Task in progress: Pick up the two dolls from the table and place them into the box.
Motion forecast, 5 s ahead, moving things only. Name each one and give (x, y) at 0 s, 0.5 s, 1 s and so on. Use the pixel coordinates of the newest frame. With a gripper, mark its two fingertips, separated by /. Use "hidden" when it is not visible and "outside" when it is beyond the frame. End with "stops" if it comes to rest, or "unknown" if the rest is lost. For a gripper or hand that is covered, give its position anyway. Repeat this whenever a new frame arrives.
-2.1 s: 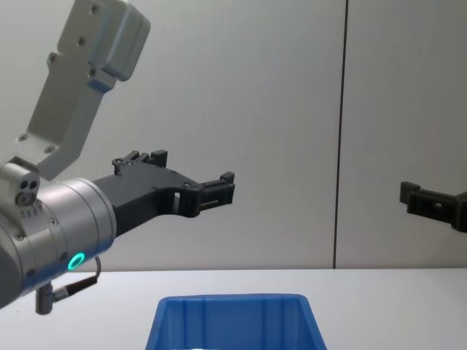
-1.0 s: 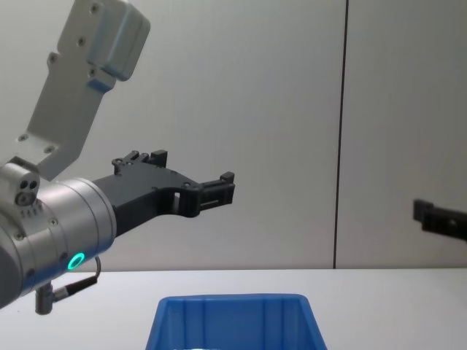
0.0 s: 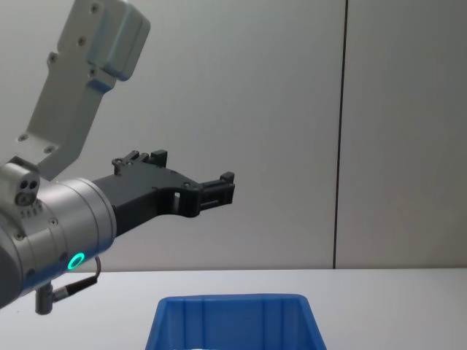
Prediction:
brown toy horse: hidden hidden hidden (454, 344) (417, 298) hidden hidden hidden hidden hidden hidden
robot's right gripper: outside outside outside outside (428, 313)/(448, 300) (338, 268)/(356, 254) (260, 311)/(290, 286) (256, 310)/(304, 274) (318, 312)/(366, 282) outside/(418, 335) outside

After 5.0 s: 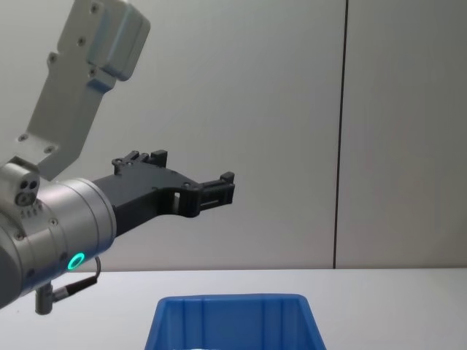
pink toy pig: hidden hidden hidden (365, 328) (313, 275) (251, 336) (236, 348) stops
robot's left gripper: (164, 159)/(226, 181) (164, 159)/(226, 181) (164, 159)/(226, 181) (164, 159)/(226, 181) (164, 159)/(226, 181) (164, 159)/(226, 181) (164, 159)/(226, 181) (164, 159)/(226, 181) (139, 168)/(201, 193) (83, 207)/(146, 233) (54, 263)/(117, 287)
robot's right gripper: outside outside outside outside (326, 280)/(339, 272) (261, 286)/(290, 267) (268, 280)/(317, 250) (339, 270)/(385, 246) (374, 269)/(418, 247) (384, 268)/(428, 246) (387, 268)/(431, 246)

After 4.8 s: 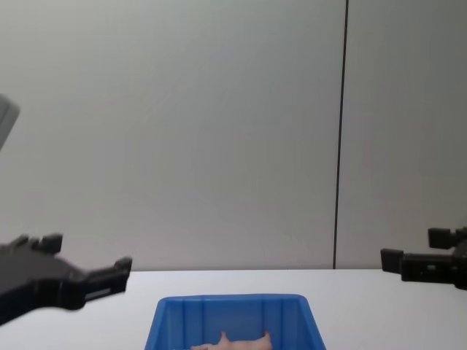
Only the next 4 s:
pink toy pig: (236, 348) (236, 348) (236, 348) (236, 348) (236, 348) (236, 348) (236, 348) (239, 348) (248, 348)
robot's left gripper: (60, 240)/(125, 264) (51, 295)/(113, 320) outside outside outside outside outside (116, 290)/(136, 302) (180, 217)/(222, 240)

